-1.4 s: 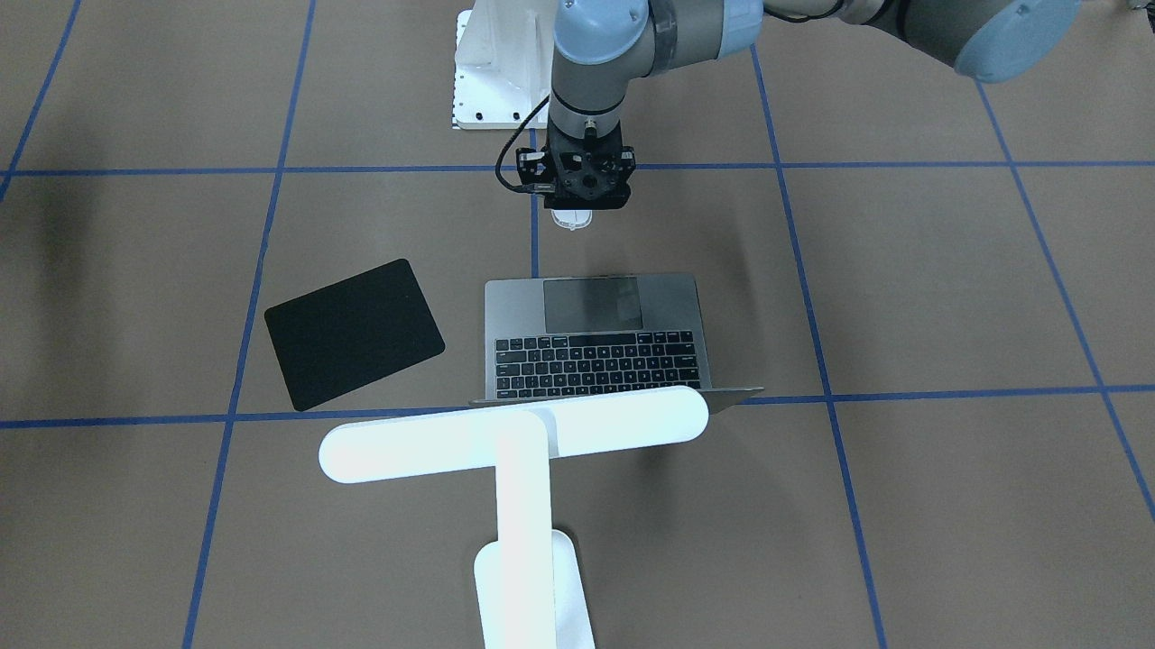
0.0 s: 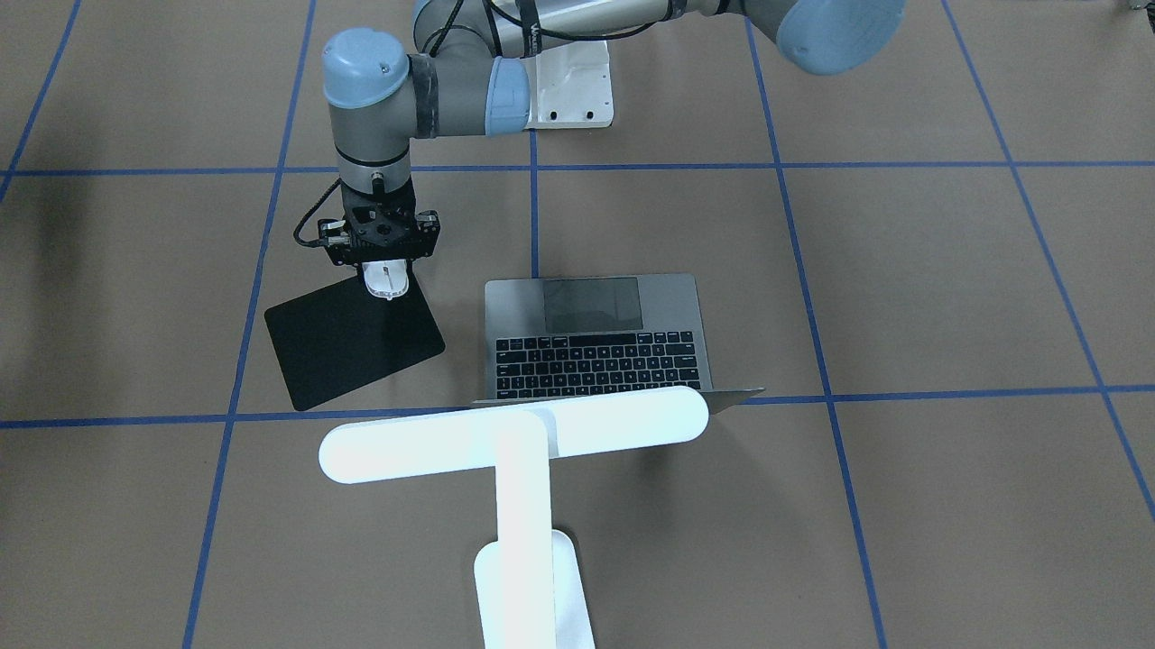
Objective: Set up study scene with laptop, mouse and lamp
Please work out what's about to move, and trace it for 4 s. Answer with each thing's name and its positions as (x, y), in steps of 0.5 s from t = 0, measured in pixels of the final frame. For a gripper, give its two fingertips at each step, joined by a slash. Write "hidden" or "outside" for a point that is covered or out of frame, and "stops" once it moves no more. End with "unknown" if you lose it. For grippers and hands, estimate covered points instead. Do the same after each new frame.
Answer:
white computer mouse: (384, 272) (384, 286) (384, 300) stops
robot's left gripper: (409, 276)/(367, 280) (403, 286)/(359, 290) (417, 280)/(350, 283) (512, 218)/(442, 219) (675, 177)/(602, 176) (839, 198)/(762, 198) (1018, 237)/(931, 231) outside/(1071, 259) outside

